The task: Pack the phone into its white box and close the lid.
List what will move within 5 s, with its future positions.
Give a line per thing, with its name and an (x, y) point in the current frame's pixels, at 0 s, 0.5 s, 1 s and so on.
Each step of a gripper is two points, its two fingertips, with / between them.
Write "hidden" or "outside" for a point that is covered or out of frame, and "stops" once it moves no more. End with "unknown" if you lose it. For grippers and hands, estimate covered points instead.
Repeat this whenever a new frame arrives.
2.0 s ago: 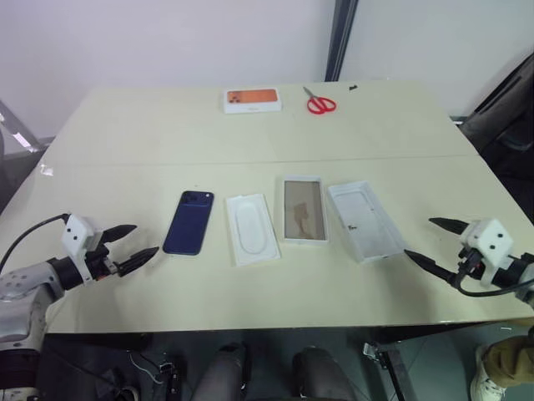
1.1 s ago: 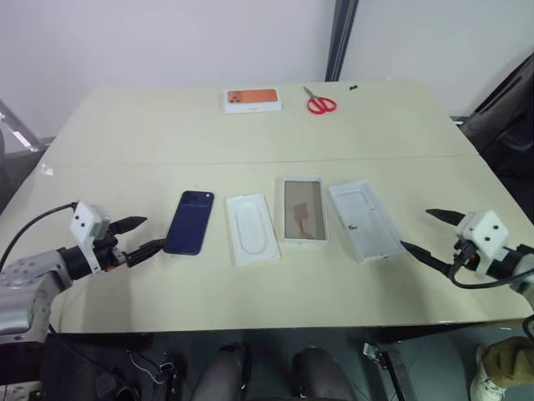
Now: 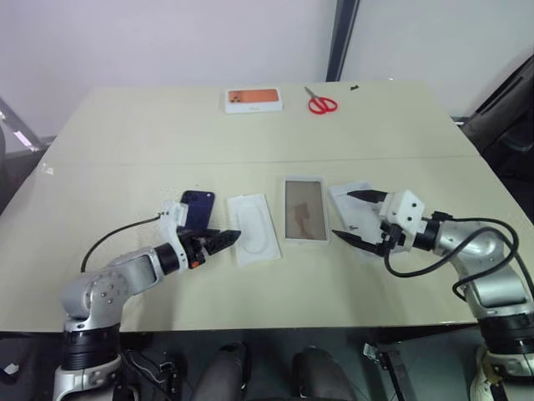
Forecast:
white insert tray: (252, 229) (255, 229) (262, 226) (241, 209) (243, 195) (260, 200) (268, 220) (271, 227) stops
white box base: (305, 211) (305, 211) (305, 211) (305, 211) (295, 219) (270, 231) stops
left gripper: (220, 231)/(241, 232) (237, 239)/(248, 234) (244, 237)/(249, 235) (224, 218)/(229, 216) (226, 206)/(229, 203) (243, 210)/(246, 208) (249, 228)/(253, 226) (254, 228)/(261, 225) (215, 206)/(233, 211) (197, 202)/(219, 215) (186, 203)/(208, 216)
right gripper: (346, 194)/(331, 231) (347, 193)/(331, 229) (346, 193)/(330, 229) (299, 221)/(293, 256) (285, 247)/(280, 252) (262, 245)/(260, 270) (318, 228)/(313, 253) (320, 217)/(313, 242) (282, 217)/(280, 224) (258, 227)/(258, 230) (246, 225)/(246, 228)

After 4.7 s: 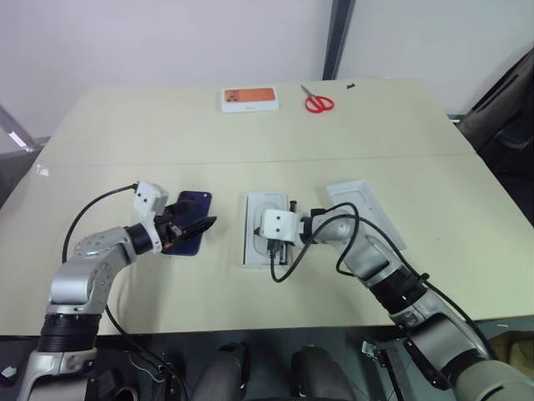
dark blue phone: (189, 222) (189, 222) (189, 222) (189, 222) (195, 224) (201, 225) (204, 224) (203, 219) (202, 215) (199, 216) (199, 218)
left gripper: (194, 202)/(217, 217) (181, 204)/(202, 216) (167, 205)/(187, 214) (163, 211)/(177, 216) (173, 218)/(186, 219) (183, 225)/(195, 223) (192, 229)/(204, 226) (204, 231)/(217, 226) (213, 231)/(224, 226) (207, 228)/(213, 224) (204, 228)/(209, 225)
right gripper: (254, 231)/(254, 233) (241, 221)/(241, 224) (229, 212)/(228, 215) (206, 211)/(206, 214) (210, 218)/(210, 221) (214, 225)/(214, 228) (216, 230)/(216, 232) stops

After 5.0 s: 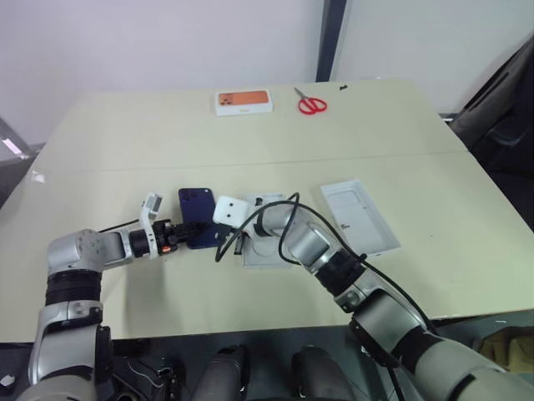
dark blue phone: (199, 218) (196, 212) (197, 207) (206, 207) (210, 207) (214, 208) (222, 206) (233, 207) (251, 215) stops
white insert tray: (267, 229) (268, 229) (269, 229) (269, 229) (271, 229) (268, 228) (262, 222) (257, 217) stops
white box base: (267, 231) (268, 231) (269, 231) (269, 231) (271, 231) (268, 229) (262, 224) (257, 219) stops
left gripper: (204, 228)/(209, 225) (202, 226)/(206, 222) (203, 224)/(207, 221) (212, 225)/(216, 223) (215, 226)/(219, 224) (218, 227)/(223, 224) (225, 225)/(230, 223) (234, 224)/(238, 221) (244, 222)/(249, 219) (240, 219)/(245, 216) (239, 221)/(243, 218)
right gripper: (214, 233)/(214, 236) (222, 218)/(219, 226) (234, 212)/(230, 231) (255, 243)/(254, 270) (259, 263)/(260, 273) (261, 262)/(260, 268) (258, 242)/(256, 264) (262, 225)/(259, 259) (288, 219)/(281, 250) (283, 213)/(276, 245) (281, 210)/(274, 241)

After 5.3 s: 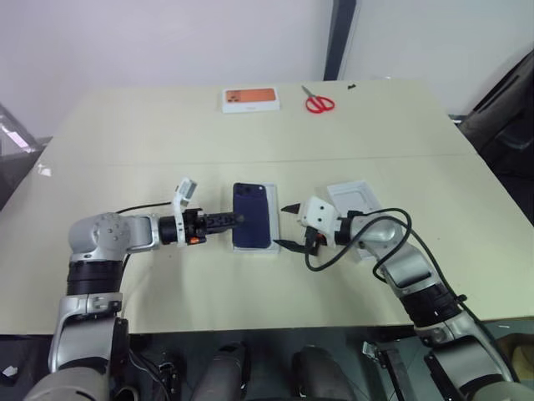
dark blue phone: (252, 216) (254, 216) (256, 216) (255, 216) (251, 216) (249, 216) (253, 217) (257, 217) (266, 219) (305, 228) (320, 231)
white box base: (257, 219) (257, 219) (257, 219) (257, 219) (258, 219) (259, 219) (259, 219) (259, 219) (267, 221) (305, 230) (320, 233)
white box lid with blue phone picture: (366, 221) (366, 221) (366, 221) (366, 221) (366, 221) (366, 221) (366, 221) (366, 221) (368, 221) (374, 219) (378, 218)
left gripper: (240, 221)/(244, 218) (242, 221)/(246, 218) (245, 222)/(250, 219) (244, 224)/(249, 222) (241, 224)/(247, 223) (236, 222)/(244, 222) (233, 219)/(239, 219) (230, 215)/(234, 216) (240, 214)/(243, 215) (279, 228)/(281, 228) (293, 228)/(295, 229)
right gripper: (279, 210)/(272, 241) (280, 208)/(274, 239) (280, 206)/(274, 237) (280, 204)/(273, 235) (280, 203)/(272, 234) (279, 204)/(272, 232) (282, 207)/(278, 225) (285, 210)/(284, 218) (292, 215)/(292, 217) (325, 219)/(325, 221) (340, 224)/(340, 226)

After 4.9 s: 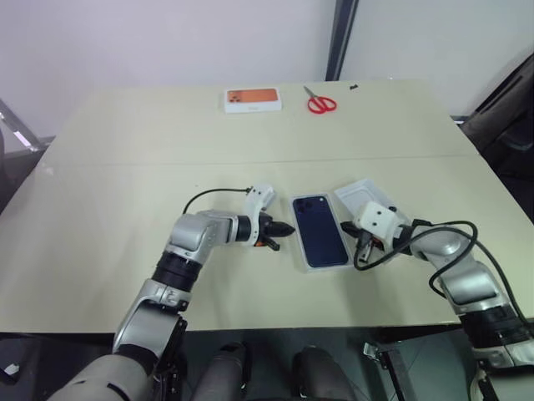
left gripper: (294, 229)/(295, 230) (290, 226)/(292, 227) (290, 225)/(293, 226) (290, 221)/(292, 221) (268, 202)/(270, 203) (244, 193)/(257, 211) (232, 196)/(244, 227) (239, 213)/(247, 251) (244, 213)/(252, 252) (249, 215)/(258, 254) (255, 216)/(264, 255)
right gripper: (340, 223)/(340, 226) (340, 225)/(340, 228) (340, 231)/(340, 233) (342, 229)/(342, 232) (355, 207)/(355, 209) (367, 189)/(349, 209) (384, 215)/(358, 237) (365, 233)/(351, 241) (365, 226)/(359, 244) (362, 223)/(363, 239) (358, 221)/(368, 233)

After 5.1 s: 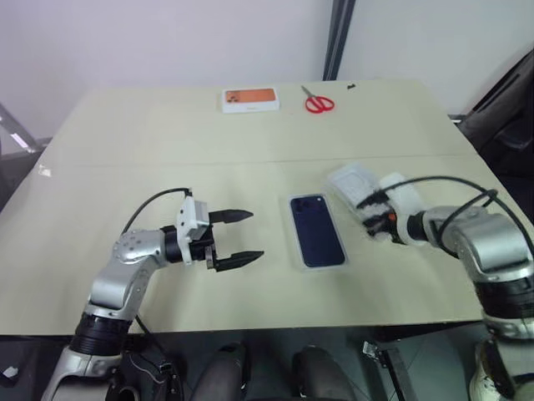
white box lid with blue phone picture: (370, 201) (330, 195) (290, 189) (281, 207) (281, 221) (292, 225) (301, 228) (314, 230) (318, 229) (322, 229) (324, 229)
left gripper: (254, 214)/(264, 252) (244, 202)/(258, 236) (235, 190)/(252, 220) (246, 200)/(258, 219) (267, 219)/(270, 221) (273, 223)/(275, 225) (278, 230)/(280, 232) (285, 232)/(287, 234) (289, 229)/(291, 231) (294, 226)/(295, 228) (295, 226)/(296, 227)
right gripper: (355, 207)/(362, 223) (322, 209)/(331, 217) (288, 210)/(301, 212) (283, 219)/(293, 218) (289, 214)/(295, 215) (313, 203)/(314, 208) (324, 208)/(324, 212) (332, 214)/(332, 216) (337, 216)/(338, 219) (343, 219)/(343, 221) (344, 220)/(345, 222)

